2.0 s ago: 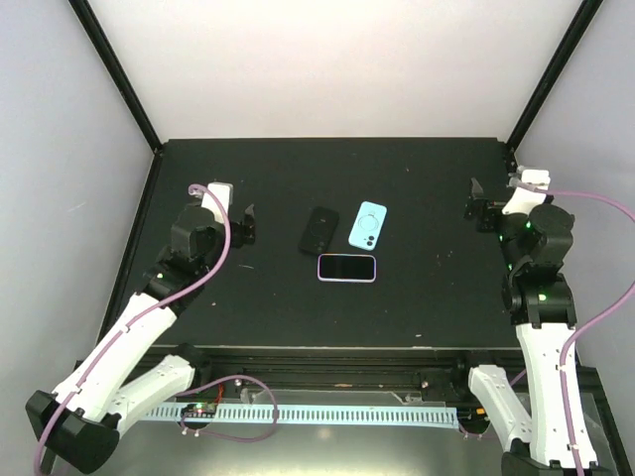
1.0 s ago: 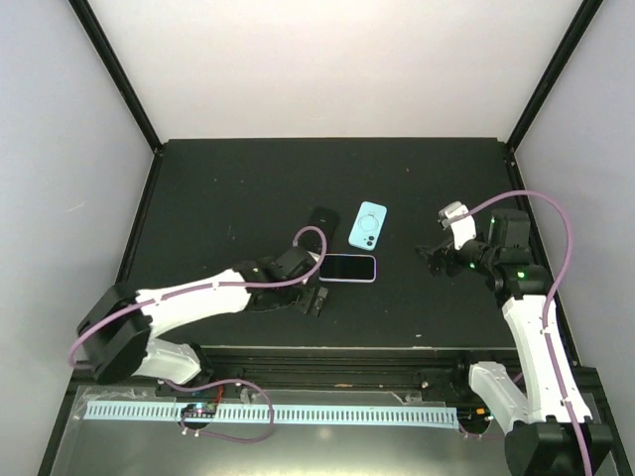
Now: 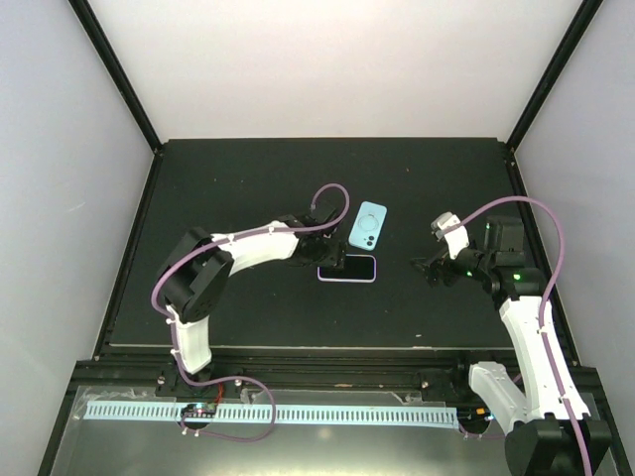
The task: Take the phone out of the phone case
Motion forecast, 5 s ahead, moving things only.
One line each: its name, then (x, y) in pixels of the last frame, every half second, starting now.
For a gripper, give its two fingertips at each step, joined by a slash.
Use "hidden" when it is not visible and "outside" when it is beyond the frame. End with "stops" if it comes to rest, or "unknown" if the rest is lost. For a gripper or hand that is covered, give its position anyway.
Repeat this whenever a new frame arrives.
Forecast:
lavender phone case: (346, 268) (352, 269) (370, 277) (375, 279) (375, 279) (374, 278) (371, 277) (367, 275) (359, 269) (363, 259) (365, 253)
black smartphone: (346, 268) (352, 269) (370, 276) (375, 278) (375, 278) (374, 277) (371, 276) (367, 275) (359, 269) (363, 259) (365, 253)
robot's left gripper: (315, 259)/(342, 260) (320, 259)/(346, 261) (343, 255)/(370, 266) (267, 245)/(303, 263) (247, 255)/(283, 272) (244, 253)/(281, 270) (243, 253)/(279, 269) (258, 263)/(293, 266) (303, 251)/(327, 252) (336, 241)/(353, 239) (353, 245)/(356, 245)
robot's right gripper: (412, 262)/(437, 239) (411, 262)/(436, 239) (411, 263)/(435, 240) (402, 290)/(416, 258) (383, 288)/(390, 257) (380, 296)/(385, 267) (382, 293)/(387, 268) (368, 287)/(375, 264) (359, 287)/(372, 268) (357, 275)/(372, 256) (358, 269)/(376, 252)

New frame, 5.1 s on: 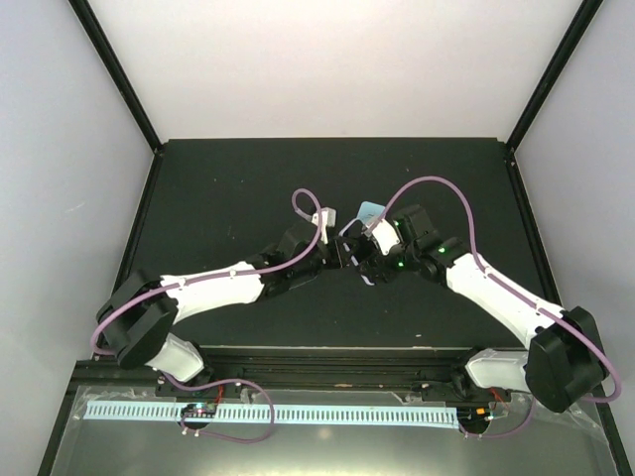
lavender phone case: (365, 252) (342, 234) (336, 250) (333, 260) (333, 259) (334, 257) (333, 251) (332, 251) (331, 252) (331, 255) (334, 256)
black smartphone: (365, 252) (342, 234) (336, 250) (333, 260) (333, 259) (334, 257) (333, 251) (332, 251) (331, 252) (331, 255) (334, 256)
robot's left gripper: (353, 244)/(356, 244) (328, 224)/(330, 224) (322, 244)/(323, 247) (326, 250)/(326, 253) (327, 242)/(329, 255) (331, 249)/(332, 251) (330, 243)/(330, 245) (329, 242)/(328, 244) (328, 243)/(328, 245) (329, 247)/(328, 249) (332, 249)/(331, 251)
robot's right gripper: (358, 268)/(376, 252) (356, 253)/(379, 226) (352, 281)/(356, 257) (345, 279)/(344, 273) (344, 278)/(344, 276) (345, 281)/(343, 268) (360, 292)/(356, 276) (359, 293)/(355, 279) (355, 288)/(353, 280) (354, 292)/(353, 286) (359, 290)/(357, 284)

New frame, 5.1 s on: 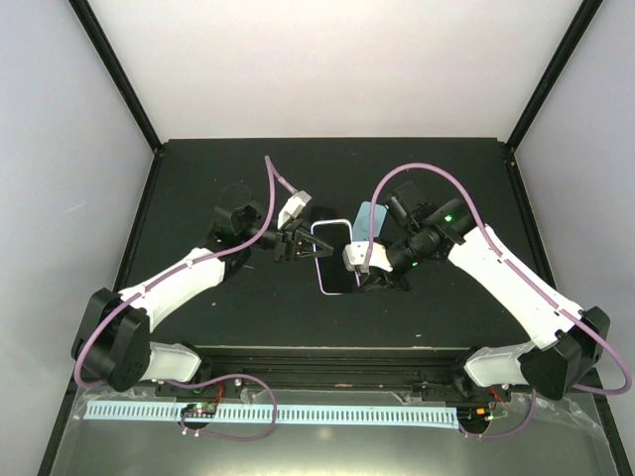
lavender phone case: (335, 257) (335, 253) (336, 246) (337, 241) (338, 238) (342, 245) (346, 253) (349, 259) stops
black smartphone: (335, 257) (335, 253) (336, 246) (337, 241) (338, 238) (342, 245) (346, 253) (349, 259) (350, 266) (348, 265) (347, 261)
robot's left gripper: (333, 250)/(332, 252) (334, 247)/(333, 249) (334, 238)/(334, 240) (335, 237)/(334, 239) (337, 228)/(337, 230) (342, 222)/(345, 225) (316, 211)/(333, 213) (322, 258)/(339, 268) (338, 281)/(353, 297) (340, 275)/(352, 290) (341, 269)/(351, 283)
robot's right gripper: (360, 290)/(358, 284) (360, 284)/(359, 277) (356, 263)/(358, 253) (349, 259)/(354, 246) (346, 248)/(348, 241) (346, 253)/(347, 252) (350, 266)/(350, 266) (354, 272)/(355, 273) stops

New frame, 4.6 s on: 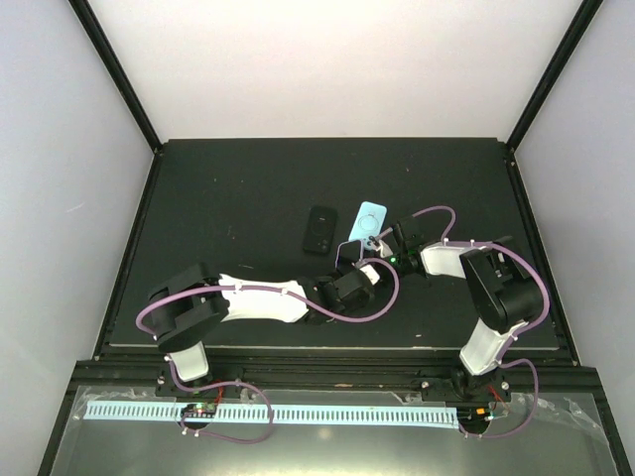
lavender phone case: (349, 265) (349, 262) (349, 259) (350, 258) (358, 246) (387, 217) (431, 211) (455, 225) (455, 232) stops
black smartphone: (348, 265) (346, 261) (344, 257) (335, 264) (305, 274) (277, 280) (266, 284) (283, 283) (324, 271) (382, 249) (392, 243)
robot's left gripper: (340, 274)/(352, 289) (341, 268)/(350, 280) (340, 266)/(341, 267) (332, 267)/(333, 268) (316, 257)/(318, 258) (297, 259)/(299, 260) (289, 268)/(291, 269) (301, 278)/(302, 279) (331, 268)/(333, 269) (391, 244)/(393, 245) (386, 255)/(387, 256)
robot's right gripper: (353, 280)/(354, 280) (351, 275)/(353, 275) (347, 267)/(348, 267) (344, 269)/(345, 269) (362, 258)/(363, 259) (378, 234)/(380, 233) (442, 224)/(444, 224) (469, 235)/(470, 235) (465, 240)/(474, 242) (462, 232)/(474, 233) (458, 236)/(477, 235)

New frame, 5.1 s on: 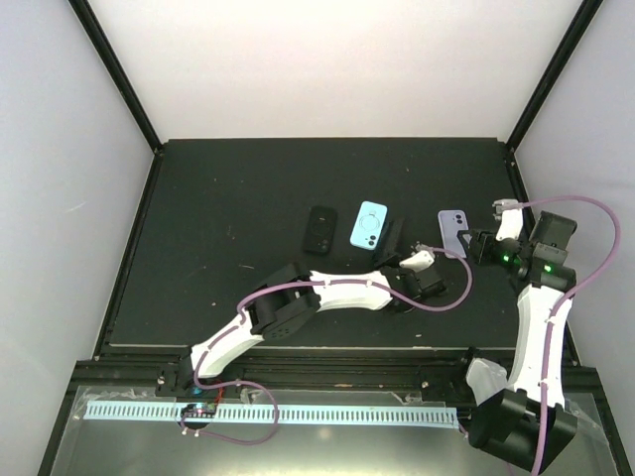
phone in light blue case: (368, 225) (368, 225) (368, 225) (368, 225) (368, 225) (368, 225) (367, 225) (360, 225) (358, 225) (330, 267) (325, 290)
robot's left gripper: (387, 253)/(388, 254) (386, 259)/(392, 267) (370, 255)/(396, 279) (349, 213)/(379, 227) (355, 216)/(385, 229) (352, 220)/(379, 232) (350, 220)/(378, 232) (339, 221)/(366, 234) (339, 224)/(361, 237) (313, 264)/(334, 278) (298, 307)/(319, 320)
robot's right gripper: (460, 234)/(478, 233) (462, 232)/(480, 232) (464, 232)/(483, 233) (458, 236)/(476, 236) (454, 238)/(471, 239) (454, 238)/(471, 240) (453, 239)/(469, 241) (453, 240)/(469, 241) (452, 240)/(468, 242) (450, 236)/(467, 234) (406, 263)/(416, 245)

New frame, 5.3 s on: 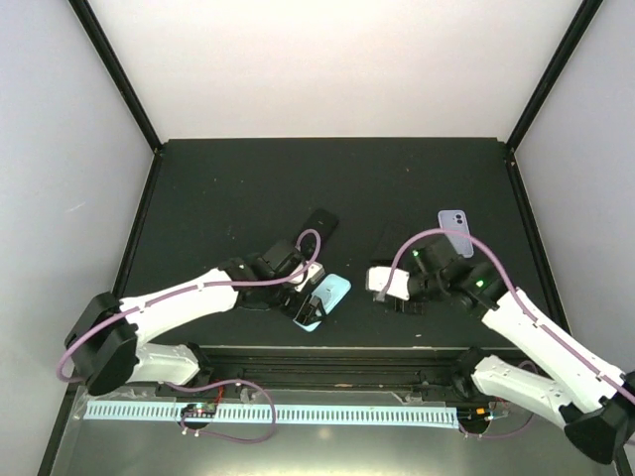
phone in light blue case: (322, 302) (319, 312) (323, 317) (333, 311) (343, 277) (338, 269) (336, 275) (336, 273) (334, 267) (327, 271) (324, 271)
robot's left gripper: (303, 305)/(323, 317) (303, 316)/(322, 327) (306, 320)/(323, 331) (309, 293)/(329, 307) (305, 272)/(318, 290) (318, 266)/(323, 282) (330, 264)/(331, 272) (335, 268)/(336, 271) (328, 250)/(328, 253) (324, 258)/(323, 261) (321, 258)/(320, 260)
robot's right gripper: (381, 301)/(382, 280) (358, 312)/(350, 298) (343, 311)/(339, 306) (355, 311)/(354, 308) (371, 276)/(371, 273) (354, 282)/(354, 280) (354, 288)/(354, 286) (355, 292)/(355, 285) (364, 298)/(360, 277) (353, 306)/(349, 290) (347, 311)/(343, 297)

